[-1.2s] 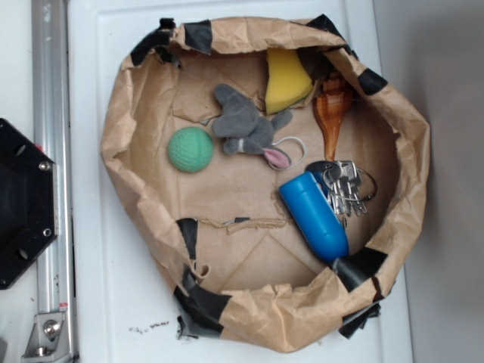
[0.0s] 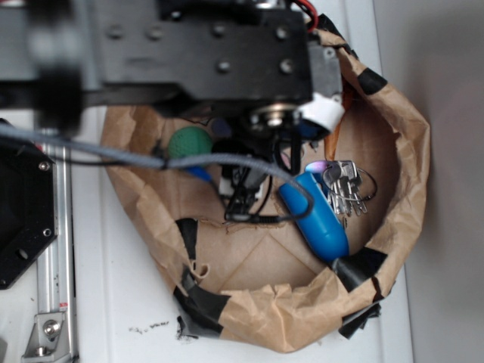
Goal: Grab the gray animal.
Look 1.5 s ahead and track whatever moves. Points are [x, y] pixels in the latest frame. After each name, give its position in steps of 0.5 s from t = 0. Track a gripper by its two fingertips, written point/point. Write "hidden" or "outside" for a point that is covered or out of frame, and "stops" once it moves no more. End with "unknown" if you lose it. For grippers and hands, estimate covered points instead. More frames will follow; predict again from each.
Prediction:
gray plush bunny: [250, 127] [253, 120] [260, 111] [281, 87]
green ball: [191, 149] [197, 147] [203, 144] [193, 143]
robot's right gripper: [252, 85]/[247, 167] [238, 79]/[228, 146] [253, 79]/[251, 134] [247, 71]/[250, 122]

